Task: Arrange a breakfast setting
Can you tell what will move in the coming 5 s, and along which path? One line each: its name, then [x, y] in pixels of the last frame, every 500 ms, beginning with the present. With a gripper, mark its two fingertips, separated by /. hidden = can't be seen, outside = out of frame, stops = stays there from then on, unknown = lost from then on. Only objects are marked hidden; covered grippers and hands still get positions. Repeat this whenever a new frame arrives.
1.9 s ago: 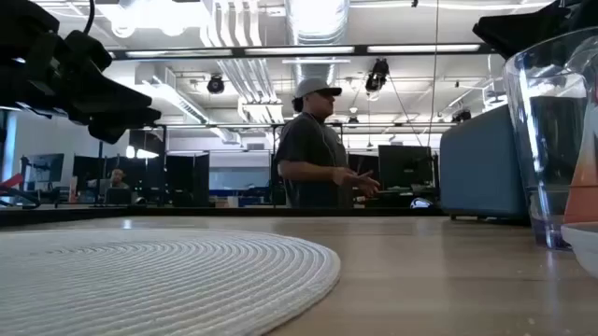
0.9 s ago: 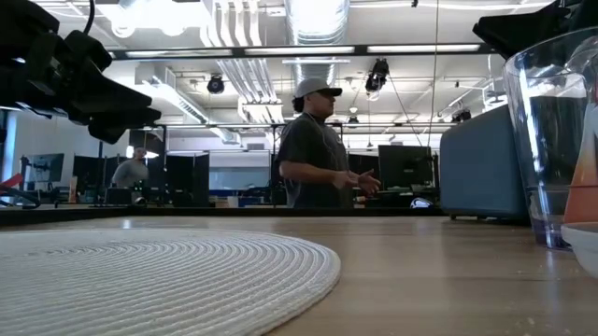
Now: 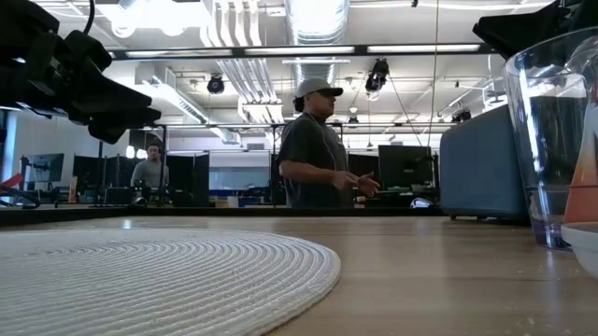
robot's left gripper: [158, 117]/[150, 104] [158, 117]/[150, 105] [158, 117]/[150, 105] [158, 117]/[150, 105] [158, 117]/[150, 105] [158, 117]/[150, 105] [158, 117]/[150, 104] [158, 117]/[150, 104] [158, 117]/[150, 104] [159, 115]/[149, 106] [162, 102]/[155, 93]

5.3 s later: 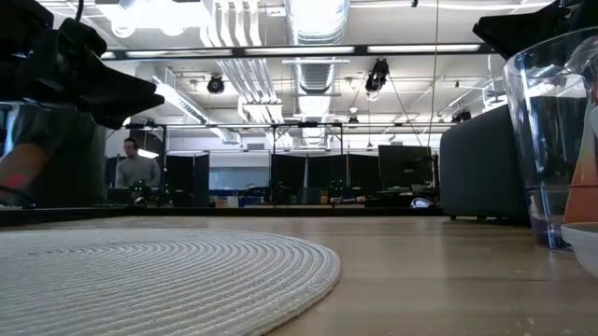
round white woven placemat: [107, 269] [107, 269] [107, 269] [107, 269] [107, 269] [107, 269] [128, 269] [172, 263] [240, 247] [292, 236] [293, 236]
robot's left gripper: [163, 99]/[155, 89] [165, 88]/[158, 73] [170, 38]/[162, 16] [191, 96]/[191, 78] [181, 160]/[180, 144] [130, 205]/[115, 198] [104, 245]/[78, 247] [198, 236]/[187, 243] [267, 226]/[266, 232] [306, 225]/[310, 231] [305, 198]/[309, 201]

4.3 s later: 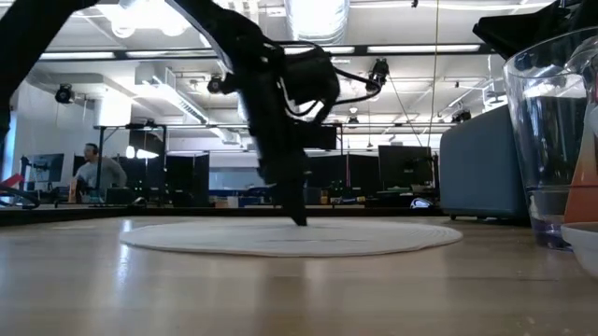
robot's left gripper: [299, 226]/[302, 232] [301, 221]/[305, 227] [296, 167]/[299, 167] [237, 135]/[231, 131] [152, 96]/[140, 81] [127, 29]/outside outside outside outside outside outside

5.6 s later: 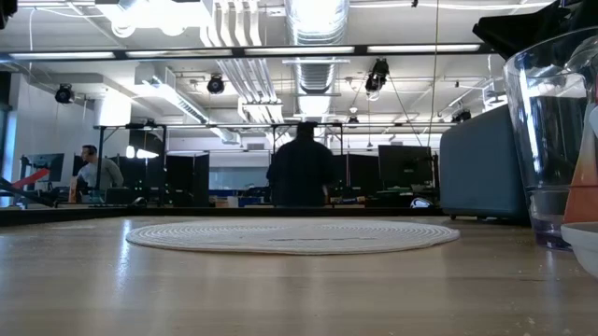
orange and white cereal box: hidden hidden hidden hidden [6, 108] [35, 112] [67, 115] [99, 120] [131, 129] [137, 133] [145, 134]
robot's left gripper: outside outside outside outside [16, 16]/[16, 16] [94, 61]/[94, 61] [124, 92]/[124, 92] [152, 101]/[152, 101] [160, 101]/[160, 101] [155, 124]/[155, 124] [154, 116]/[154, 118]

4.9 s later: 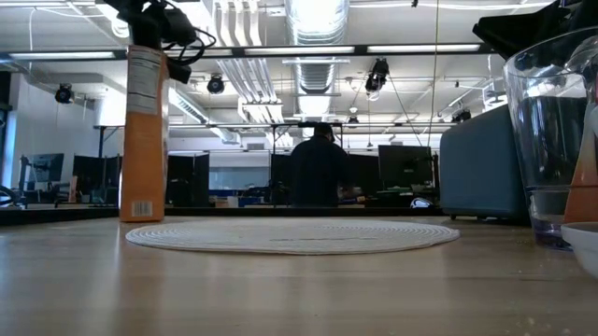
robot's left gripper: [154, 116]/[154, 118] [152, 106]/[153, 112] [150, 88]/[152, 94] [150, 76]/[155, 81] [154, 56]/[163, 54] [163, 38]/[171, 24] [178, 19]/[188, 4] [183, 26]/[197, 11] [143, 74]/[174, 62] [117, 102]/[164, 98] [122, 136]/[169, 139]

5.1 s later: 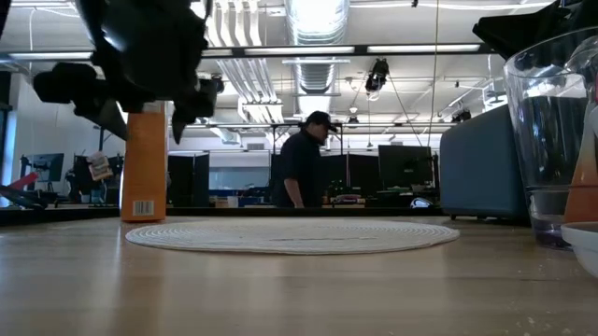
orange and white cereal box: [146, 133] [146, 133] [146, 133] [145, 133] [143, 133] [139, 134] [133, 134] stops
robot's left gripper: [129, 140]/[177, 143] [124, 154]/[172, 154] [128, 152]/[172, 155] [116, 158]/[160, 163] [124, 158]/[159, 161] [129, 161]/[143, 163] [97, 170]/[109, 173] [89, 172]/[101, 175] [100, 170]/[113, 171] [92, 167]/[133, 169] [96, 165]/[140, 165]

